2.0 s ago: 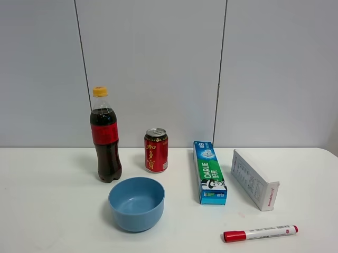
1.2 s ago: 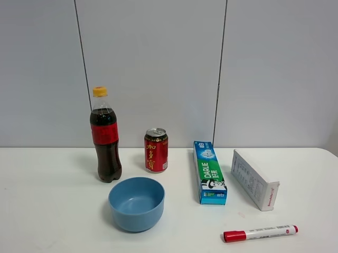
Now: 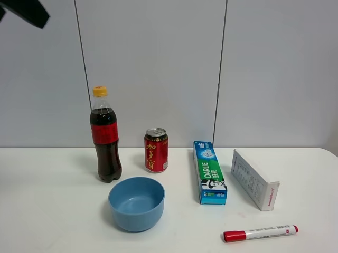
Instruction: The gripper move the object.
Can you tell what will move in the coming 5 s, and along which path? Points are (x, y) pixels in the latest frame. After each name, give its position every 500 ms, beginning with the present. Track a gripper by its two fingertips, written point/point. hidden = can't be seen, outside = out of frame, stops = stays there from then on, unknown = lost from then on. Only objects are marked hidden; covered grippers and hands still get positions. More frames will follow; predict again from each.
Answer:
red drink can with gold lettering: (156, 150) (156, 150) (156, 150) (156, 150) (156, 150) (156, 150) (156, 150) (156, 139) (165, 106) (155, 115) (135, 153)
black robot gripper: (43, 27)/(1, 21) (157, 85)/(122, 69) (181, 115)/(161, 104) (174, 134)/(158, 126) (173, 147)/(155, 139) (167, 152)/(152, 145) (166, 154)/(152, 147) (166, 140)/(151, 133) (178, 100)/(158, 93) (170, 107)/(142, 97) (150, 147)/(124, 137)

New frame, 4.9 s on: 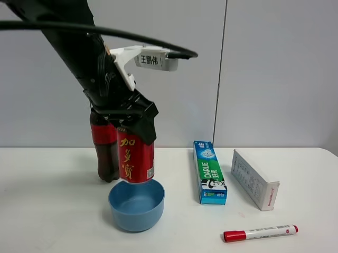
red drink can with gold lettering: (136, 151) (134, 167) (132, 183) (133, 187) stops
black robot gripper: (150, 144)/(124, 134) (147, 163)/(123, 153) (144, 182)/(122, 173) (144, 187)/(122, 177) (150, 180)/(120, 167) outside outside outside outside outside outside

